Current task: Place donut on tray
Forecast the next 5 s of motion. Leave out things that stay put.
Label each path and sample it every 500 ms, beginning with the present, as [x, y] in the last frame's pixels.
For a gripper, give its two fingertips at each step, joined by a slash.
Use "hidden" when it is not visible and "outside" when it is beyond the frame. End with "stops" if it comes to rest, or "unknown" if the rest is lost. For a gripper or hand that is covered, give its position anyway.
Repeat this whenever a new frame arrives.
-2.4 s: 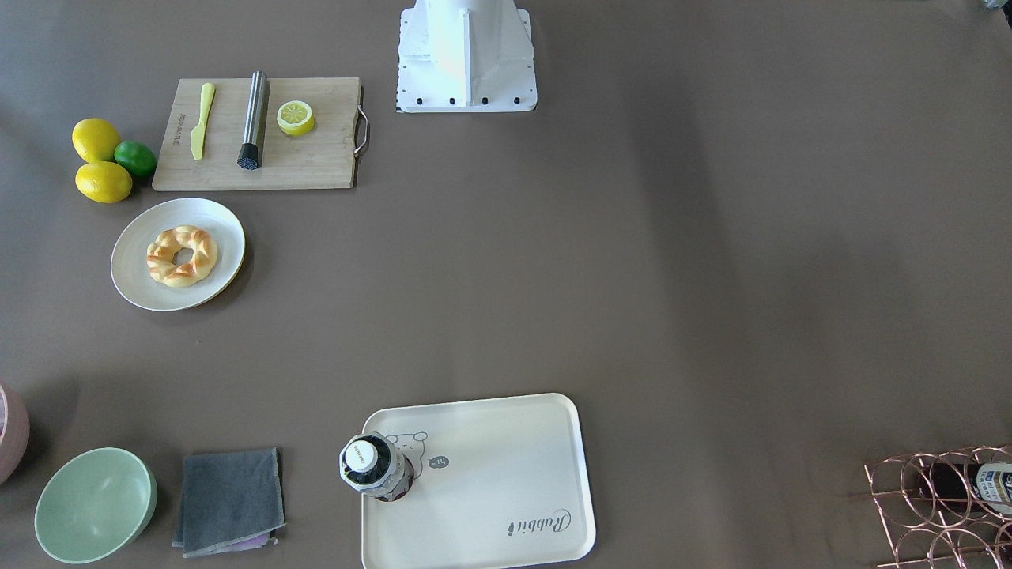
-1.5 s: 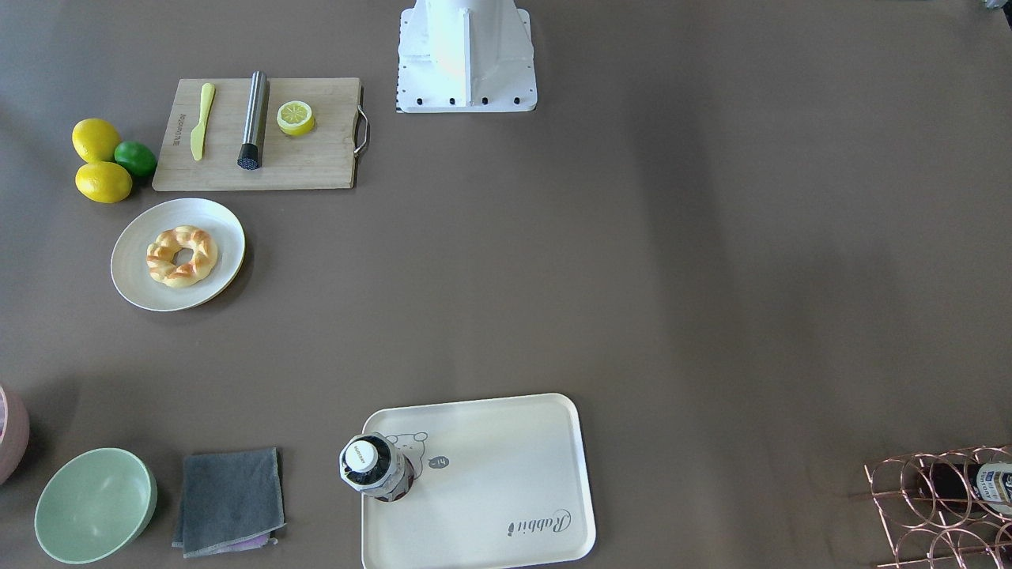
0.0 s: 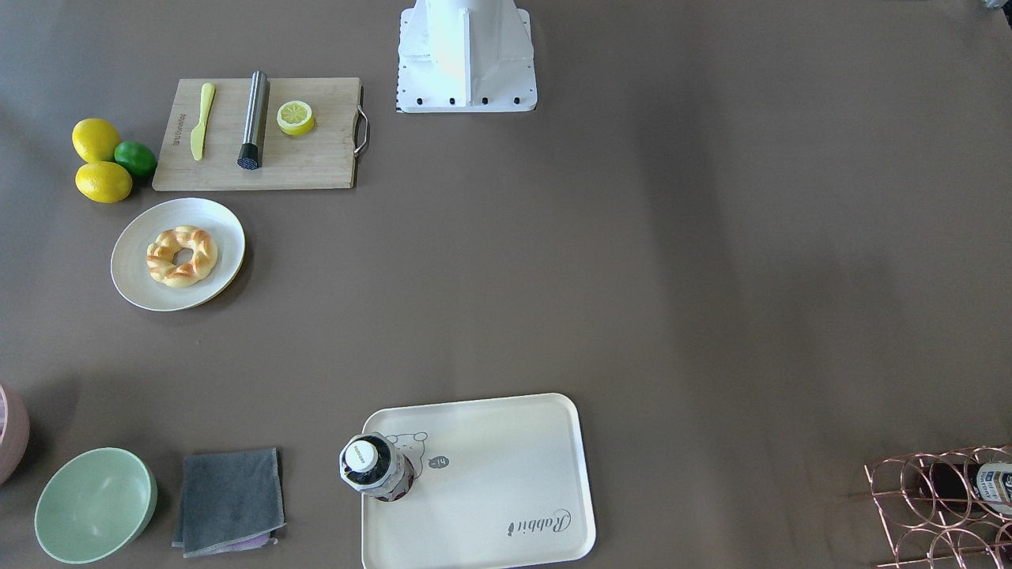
white round plate: [177, 254] [177, 254] [177, 254] [177, 254] [177, 254] [178, 255] [182, 255] [186, 256] [246, 243] [316, 227] [377, 209]
golden twisted donut: [182, 256] [182, 256] [182, 256] [182, 256] [182, 256] [183, 256] [187, 256] [191, 256] [249, 243] [319, 228] [377, 212]
robot's left gripper: outside outside outside outside outside outside outside outside outside outside/[969, 136] [832, 188]/[776, 176]
robot's right gripper: outside outside outside outside [54, 242]/[8, 249] [113, 261]/[69, 267] [141, 265]/[105, 269] [135, 266]/[125, 267] [159, 252]/[156, 253] [235, 232]/[233, 233] [330, 210]/[328, 210]

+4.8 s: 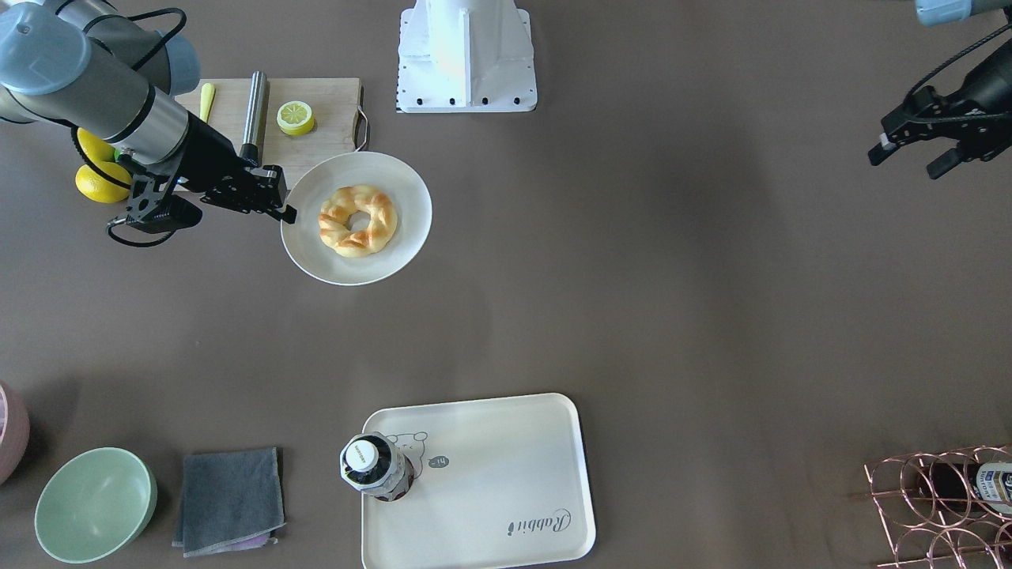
white round plate: [356, 218] [403, 198] [450, 178] [468, 170] [468, 168] [468, 166] [484, 226] [500, 289] [516, 352] [525, 426] [526, 468]
golden twisted donut: [357, 220] [402, 201] [447, 183] [465, 174] [466, 172] [466, 169] [480, 228] [494, 289] [508, 350] [516, 425] [517, 467]
robot's left gripper: [925, 177]/[868, 164] [713, 194]/[656, 185] [611, 185]/[554, 178] [579, 176]/[526, 171] [557, 168]/[519, 165] [539, 166]/[525, 165] [534, 166]/[532, 166] [550, 196]/[548, 196] [580, 330]/[578, 330] [586, 421]/[585, 422] [577, 436]/[575, 437]
robot's right gripper: [294, 219]/[292, 219] [367, 194]/[364, 194] [397, 175]/[395, 175] [403, 166]/[401, 167] [402, 164]/[400, 165] [401, 165]/[399, 165] [403, 158]/[397, 160] [395, 157]/[346, 166] [348, 163]/[294, 169] [311, 176]/[256, 182] [244, 188]/[187, 196]

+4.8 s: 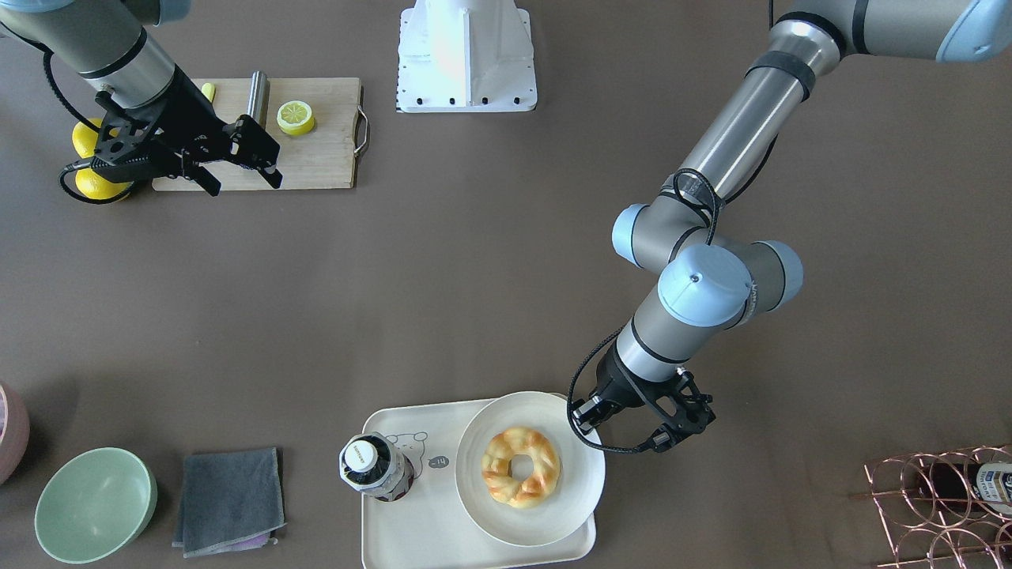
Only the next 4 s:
white round plate: [530, 468] [522, 469] [514, 470] stops
golden twisted donut: [520, 466] [512, 468] [504, 470] stops
robot's left gripper: [583, 433]/[581, 434] [568, 437]/[566, 438] [565, 435]/[559, 438] [586, 419]/[550, 434] [719, 339]/[674, 347] [935, 239]/[867, 230] outside outside outside
robot's right gripper: [275, 185]/[219, 192] [212, 189]/[154, 198] [183, 191]/[124, 201] [153, 197]/[92, 209] [73, 221]/[8, 236] outside outside outside outside

